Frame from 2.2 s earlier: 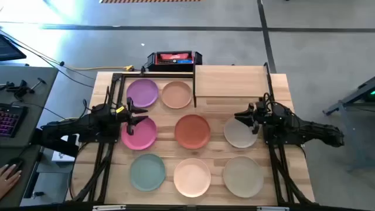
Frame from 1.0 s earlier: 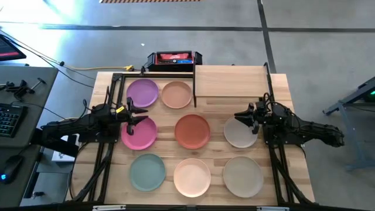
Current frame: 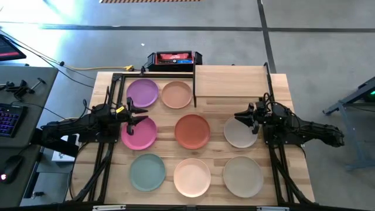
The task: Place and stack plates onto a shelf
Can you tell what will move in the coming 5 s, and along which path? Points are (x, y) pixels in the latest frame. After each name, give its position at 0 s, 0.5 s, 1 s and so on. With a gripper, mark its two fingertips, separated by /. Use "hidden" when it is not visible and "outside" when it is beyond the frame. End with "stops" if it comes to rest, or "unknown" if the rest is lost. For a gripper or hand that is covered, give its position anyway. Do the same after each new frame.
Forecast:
robot's left gripper: (148, 112)/(148, 116) (147, 109)/(147, 113) (135, 91)/(136, 94) (125, 85)/(125, 87) (126, 85)/(127, 88) (116, 81)/(116, 84) (108, 73)/(108, 77) (118, 70)/(119, 74) (138, 87)/(139, 90) (141, 95)/(141, 98) (141, 97)/(142, 101)
robot's right gripper: (235, 117)/(235, 115) (235, 117)/(235, 115) (235, 117)/(235, 115) (235, 117)/(235, 115) (235, 115)/(235, 113) (243, 108)/(242, 106) (255, 103)/(254, 100) (245, 100)/(245, 97) (231, 110)/(231, 108) (226, 123)/(228, 122) (224, 134)/(226, 133)

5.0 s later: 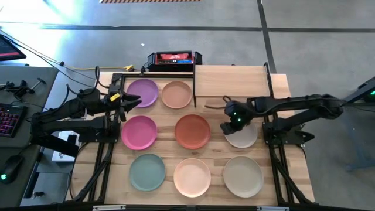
white plate: (241, 131) (241, 131) (241, 131) (241, 131) (241, 131) (241, 132) (239, 132) (236, 131) (234, 130) (227, 123) (225, 91)
robot's right gripper: (224, 134)/(226, 133) (226, 141)/(228, 140) (227, 142)/(229, 140) (226, 142)/(228, 140) (226, 141)/(228, 139) (227, 143)/(229, 142) (229, 144)/(229, 144) (225, 141)/(225, 141) (224, 142)/(224, 142) (220, 133)/(220, 133) (223, 104)/(223, 104)

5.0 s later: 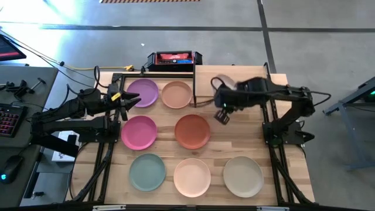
white plate: (225, 91) (232, 69) (238, 69) (246, 75) (250, 76) (250, 77) (250, 77) (251, 77) (253, 77) (254, 77) (250, 77)
robot's left gripper: (140, 95)/(141, 99) (139, 92)/(141, 96) (138, 91)/(140, 94) (137, 89)/(139, 92) (135, 86)/(138, 90) stops
robot's right gripper: (223, 104)/(223, 104) (229, 82)/(229, 82) (236, 83)/(236, 83) (238, 89)/(238, 89) stops

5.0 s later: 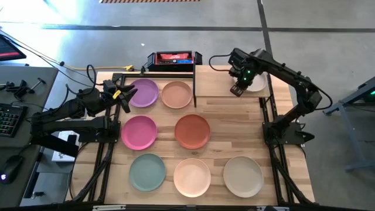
teal plate: (148, 172) (148, 172) (148, 172) (148, 172) (148, 172) (148, 172) (148, 172) (148, 172) (148, 172) (148, 172) (152, 166)
robot's left gripper: (135, 86)/(138, 89) (135, 86)/(138, 89) (136, 86)/(138, 89) (143, 96)/(145, 99) (156, 115)/(157, 117) (156, 138)/(155, 142) (154, 150)/(153, 155) (155, 152)/(154, 156) (155, 153)/(154, 157) (154, 156)/(154, 156) (154, 150)/(154, 150)
robot's right gripper: (240, 89)/(240, 89) (238, 90)/(240, 88) (234, 90)/(236, 88) (226, 101)/(228, 98) (221, 114)/(224, 112) (221, 121)/(224, 118) (218, 120)/(221, 118) stops

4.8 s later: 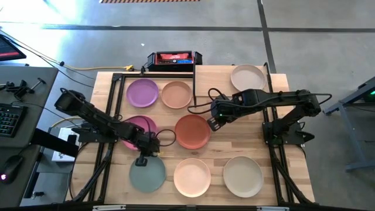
teal plate: (148, 173) (159, 154) (171, 130) (178, 115) (182, 114) (185, 112) (190, 113) (195, 115) (206, 107) (226, 84) (238, 75)
robot's left gripper: (153, 156)/(153, 156) (159, 137)/(159, 137) (166, 112)/(166, 112) (169, 99)/(169, 99) (175, 97)/(175, 97) (176, 96)/(176, 96) (177, 97)/(178, 98) (177, 95)/(179, 98) (176, 87)/(179, 90) (176, 86)/(178, 89) (171, 85)/(173, 88)
robot's right gripper: (216, 120)/(219, 118) (216, 118)/(219, 116) (211, 116)/(214, 113) (204, 104)/(207, 101) (201, 104)/(204, 101) (202, 105)/(204, 104) (203, 105)/(203, 105) (207, 106)/(207, 106) (220, 96)/(220, 96) (241, 76)/(241, 76) (254, 70)/(254, 70)

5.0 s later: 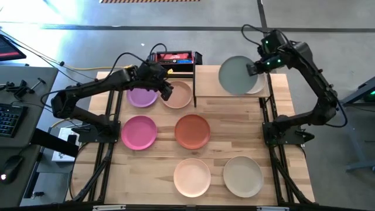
teal plate: (238, 75) (243, 72) (247, 74) (252, 73) (247, 79) (249, 76) (248, 76) (248, 77) (247, 79) stops
robot's left gripper: (171, 85)/(173, 88) (164, 75)/(166, 79) (160, 71)/(162, 74) stops
robot's right gripper: (254, 70)/(254, 70) (259, 69)/(259, 69) (260, 77)/(260, 77) (267, 80)/(267, 80) (261, 86)/(261, 86) (264, 83)/(264, 83) (264, 83)/(264, 83) (263, 82)/(263, 82) (263, 83)/(263, 83) (262, 82)/(264, 83) (258, 82)/(260, 83)

